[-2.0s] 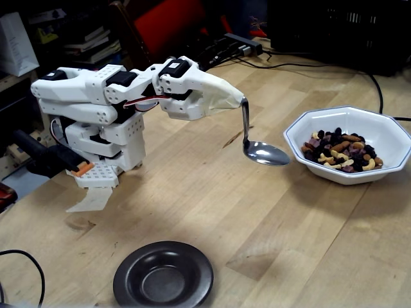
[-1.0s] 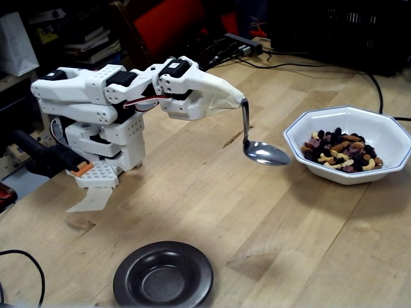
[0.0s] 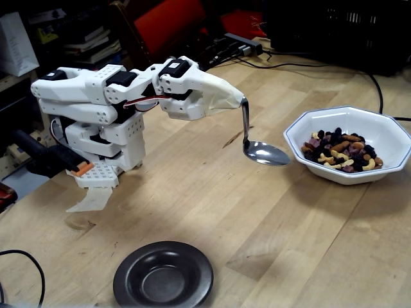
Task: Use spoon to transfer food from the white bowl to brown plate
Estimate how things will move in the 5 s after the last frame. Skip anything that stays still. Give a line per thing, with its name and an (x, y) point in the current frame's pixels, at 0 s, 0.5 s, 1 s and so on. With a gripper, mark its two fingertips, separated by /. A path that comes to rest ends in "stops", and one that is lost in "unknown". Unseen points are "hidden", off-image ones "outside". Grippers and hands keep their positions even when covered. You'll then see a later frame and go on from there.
bent metal spoon: (260, 145) (260, 145) (260, 145) (263, 143) (279, 131) (294, 119) (307, 140) (311, 154) (311, 145) (311, 137) (312, 145)
white taped gripper: (244, 97)/(241, 105) (244, 97)/(241, 105) (244, 97)/(241, 105) (247, 95)/(244, 102) (264, 84)/(261, 92) (281, 73)/(278, 81) (297, 96)/(293, 103) (303, 111)/(300, 118) (304, 103)/(300, 110) (304, 96)/(301, 103) (306, 105)/(303, 111)

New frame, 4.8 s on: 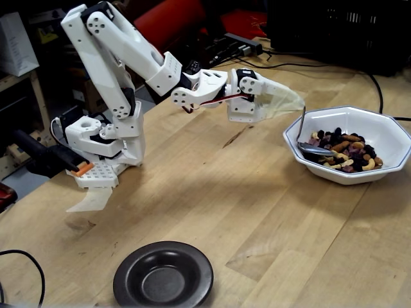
bent metal spoon: (311, 143) (313, 148) (314, 156) (314, 164) (315, 166) (315, 166) (315, 167) (316, 171) (315, 174) (313, 171) (313, 164)
white octagonal bowl: (347, 145) (347, 145) (344, 148) (341, 150) (339, 152) (338, 152) (338, 153) (337, 155) stops
portion of nuts and dried berries: (332, 160) (331, 160) (329, 162) (326, 164) (324, 165) (324, 166) (324, 166) (324, 169) (324, 172) (323, 171) (322, 165)
white taped gripper: (305, 103)/(302, 109) (308, 107)/(305, 114) (309, 114)/(306, 120) (309, 120)/(307, 126) (308, 123)/(305, 130) (308, 124)/(305, 130) (308, 124)/(305, 130) (309, 132)/(306, 138) (309, 137)/(306, 143) (307, 132)/(304, 139) (307, 125)/(304, 131)

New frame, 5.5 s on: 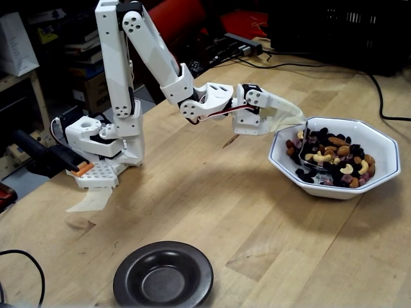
bent metal spoon: (313, 157) (319, 153) (325, 151) (328, 157) (328, 157) (333, 142) (338, 130) (340, 121) (345, 119) (346, 130) (341, 148)
portion of nuts and dried berries: (320, 159) (326, 155) (331, 152) (335, 157) (335, 157) (340, 145) (345, 135) (347, 126) (353, 123) (354, 136) (351, 155)
white taped gripper: (306, 117)/(303, 123) (314, 114)/(311, 120) (322, 112)/(318, 118) (325, 117)/(321, 123) (326, 117)/(322, 123) (328, 102)/(325, 109) (330, 90)/(328, 97) (330, 80)/(328, 87) (332, 74)/(330, 82) (334, 83)/(331, 92) (331, 98)/(328, 107)

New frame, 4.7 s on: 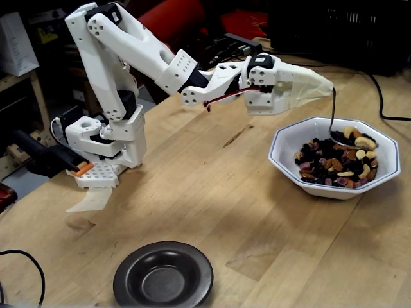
bent metal spoon: (345, 132) (336, 154) (321, 162) (275, 178) (224, 197) (185, 212) (165, 210) (155, 209) (138, 222) (142, 239) (144, 248)
portion of nuts and dried berries: (354, 138) (346, 161) (332, 169) (283, 189) (230, 210) (189, 225) (168, 223) (158, 222) (140, 235) (143, 251) (145, 260)
white taped gripper: (333, 85)/(331, 93) (326, 101)/(322, 110) (310, 103)/(305, 113) (264, 118)/(259, 128) (217, 134)/(211, 144) (182, 147)/(176, 156) (163, 146)/(157, 154) (154, 144)/(149, 152) (139, 156)/(134, 164) (143, 173)/(137, 180) (146, 184)/(140, 191)

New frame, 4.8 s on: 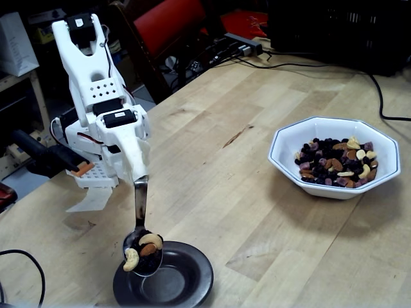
bent metal spoon: (143, 241) (145, 259) (146, 269) (145, 276) (150, 271) (152, 270) (143, 267) (139, 265) (141, 266) (149, 267) (190, 237)
portion of nuts and dried berries: (144, 253) (147, 270) (147, 280) (146, 287) (164, 283) (174, 283) stops
white taped gripper: (144, 175)/(139, 182) (148, 197)/(142, 203) (150, 211)/(144, 216) (151, 221)/(145, 226) (167, 217)/(161, 221) (173, 215)/(166, 219) (173, 214)/(166, 218) (173, 214)/(165, 217) (173, 214)/(166, 217) (175, 213)/(167, 217) (192, 173)/(185, 180)

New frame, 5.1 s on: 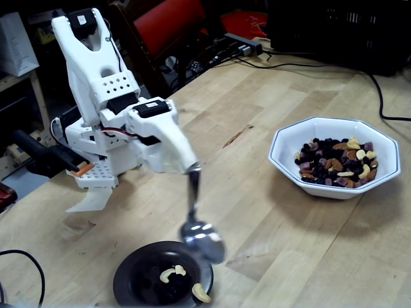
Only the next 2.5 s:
bent metal spoon: (200, 230) (281, 171) (296, 150) (279, 148) (262, 154) (254, 159)
white taped gripper: (196, 163)/(189, 171) (264, 117)/(260, 126) (276, 101)/(272, 110) (260, 99)/(256, 108) (249, 106)/(245, 114) (245, 111)/(241, 120)

